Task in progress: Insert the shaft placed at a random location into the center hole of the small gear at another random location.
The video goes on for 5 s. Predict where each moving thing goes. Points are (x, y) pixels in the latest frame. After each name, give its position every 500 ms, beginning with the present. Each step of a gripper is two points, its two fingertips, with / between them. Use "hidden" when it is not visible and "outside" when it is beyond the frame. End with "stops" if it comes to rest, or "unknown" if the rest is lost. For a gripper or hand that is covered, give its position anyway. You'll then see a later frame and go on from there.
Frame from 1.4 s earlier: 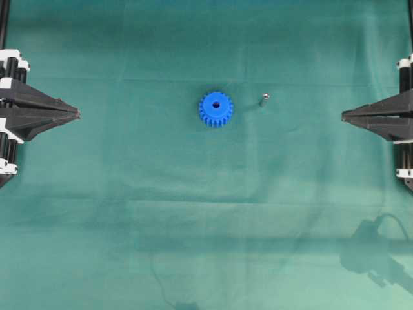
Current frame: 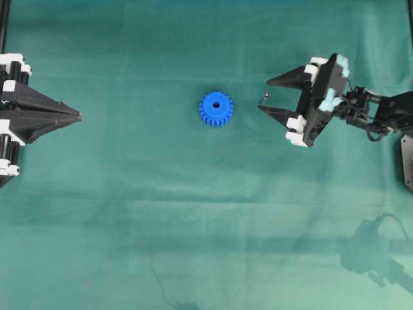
small metal shaft: (265, 99) (265, 99) (265, 98) (265, 93) (257, 91) (236, 92) (215, 94) (216, 99) (216, 101) hidden (216, 104)
robot's right gripper: (250, 106)/(262, 76) (252, 93)/(256, 83) (252, 94)/(256, 85) (257, 87)/(261, 77) (242, 83)/(246, 73) (201, 89)/(205, 79) (199, 89)/(202, 79) (199, 95)/(203, 85) (199, 97)/(202, 88) (200, 102)/(203, 92) (199, 102)/(202, 92)

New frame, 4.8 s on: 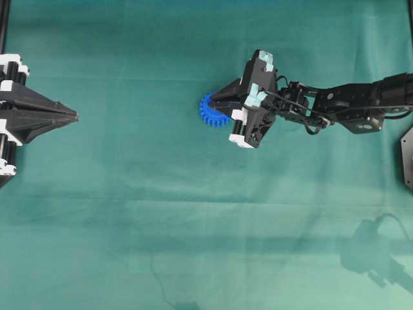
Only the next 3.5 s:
robot's right gripper: (199, 102)/(202, 92) (195, 110)/(206, 81) (193, 103)/(205, 68) (204, 102)/(215, 65) (262, 115)/(271, 77) (294, 123)/(301, 85) stops

